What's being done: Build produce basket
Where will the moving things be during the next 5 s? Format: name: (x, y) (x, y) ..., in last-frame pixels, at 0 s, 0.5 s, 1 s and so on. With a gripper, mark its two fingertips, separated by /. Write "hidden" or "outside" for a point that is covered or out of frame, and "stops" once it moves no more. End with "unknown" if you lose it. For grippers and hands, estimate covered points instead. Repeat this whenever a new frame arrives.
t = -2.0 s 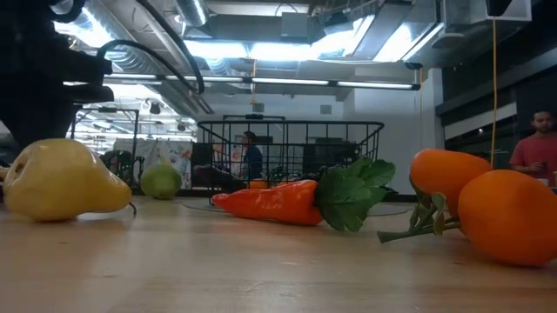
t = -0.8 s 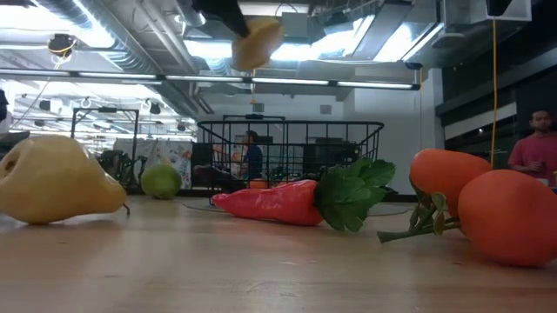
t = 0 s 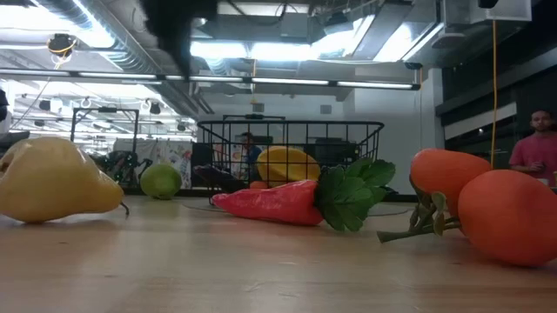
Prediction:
robot's left gripper: (186, 80)/(186, 77) (95, 107)/(87, 103) (104, 113)/(96, 112) (124, 114)/(118, 111) (129, 113)/(124, 111) (130, 113)/(125, 111) (140, 113)/(137, 112) (148, 112)/(145, 111) (155, 110)/(154, 109) stops
robot's right gripper: outside/(481, 12) outside/(478, 18) outside outside outside outside outside outside outside outside outside

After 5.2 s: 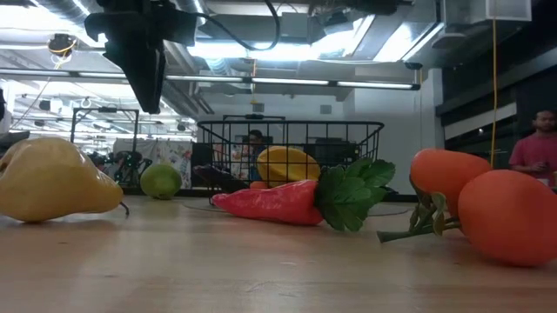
small green cucumber: hidden hidden (289, 58) (289, 89) hidden hidden hidden hidden hidden hidden hidden
robot's left gripper: (157, 110)/(153, 109) (157, 110)/(153, 109) (155, 102)/(152, 100) (157, 88)/(154, 84) (163, 85)/(161, 81) stops
robot's right gripper: (353, 7)/(350, 6) (317, 10)/(314, 11) (286, 39)/(286, 40) (277, 89)/(278, 90) (302, 95)/(301, 97) (338, 49)/(338, 54) (385, 33)/(393, 37) (438, 136)/(449, 128) (447, 179)/(460, 173) (477, 182)/(491, 177) (496, 181)/(504, 176)

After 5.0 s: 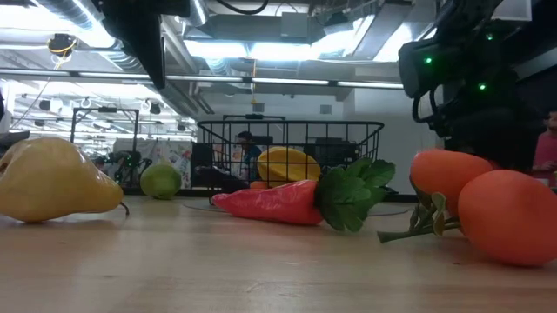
round dark red fruit: (484, 185) hidden hidden hidden hidden hidden (425, 187) stops
robot's right gripper: (496, 181)/(504, 176) (459, 184)/(468, 181) (485, 182)/(493, 176) (550, 175)/(555, 170) (500, 185)/(499, 184) (493, 185)/(491, 184) (462, 183)/(470, 179) (477, 183)/(484, 178) (498, 183)/(495, 185) (479, 184)/(474, 184) (480, 184)/(475, 184)

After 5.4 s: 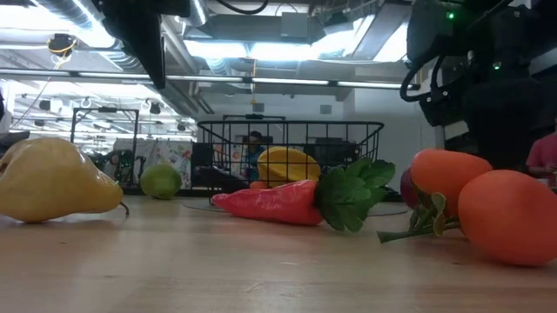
round dark red fruit: (424, 187) (424, 187) (424, 187) (424, 187) (424, 187) (424, 187) (419, 187) (422, 184) (424, 181) (401, 128) (379, 86)
robot's right gripper: (485, 185)/(485, 184) (509, 202)/(507, 198) (477, 185)/(468, 182) (465, 180)/(456, 177) (458, 180)/(450, 176) (459, 186)/(454, 183) (453, 185)/(450, 183) (450, 184)/(450, 184) (452, 182)/(452, 182) (415, 114)/(415, 114) (390, 98)/(390, 98)

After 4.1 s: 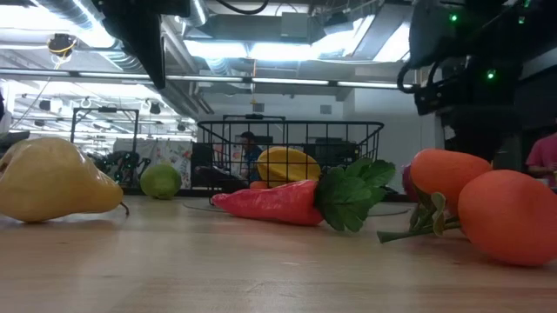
round dark red fruit: (425, 181) (395, 114) (378, 85) (361, 81) (344, 92) (336, 155) (337, 175) stops
robot's right gripper: (456, 176)/(456, 176) (406, 104)/(406, 104) (388, 98)/(388, 98) (373, 93)/(373, 93) (350, 89)/(352, 90) (331, 88)/(340, 91) (376, 52)/(369, 72) (377, 98)/(367, 116) (335, 161)/(330, 164) (346, 210)/(342, 206) (333, 202)/(331, 199)

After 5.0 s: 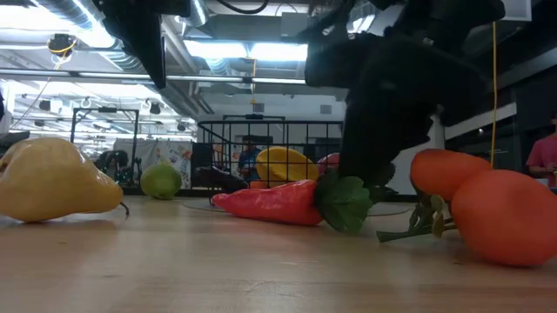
carrot with green leaves: (305, 199) (300, 199) (290, 146) (277, 57) (277, 42) (285, 75) (286, 130) (279, 153) stops
two oranges on a stem: (479, 207) (479, 207) (479, 207) (479, 207) (479, 207) (479, 207) (479, 207) (479, 207) (479, 207) (443, 203) (398, 197)
robot's right gripper: (333, 202)/(331, 199) (319, 193)/(319, 191) (306, 167)/(306, 167) (283, 10)/(283, 10) outside (309, 62)/(309, 62) (282, 75)/(285, 73) (337, 93)/(340, 89) (396, 65)/(390, 73) (471, 39)/(436, 65) (500, 176)/(466, 180)

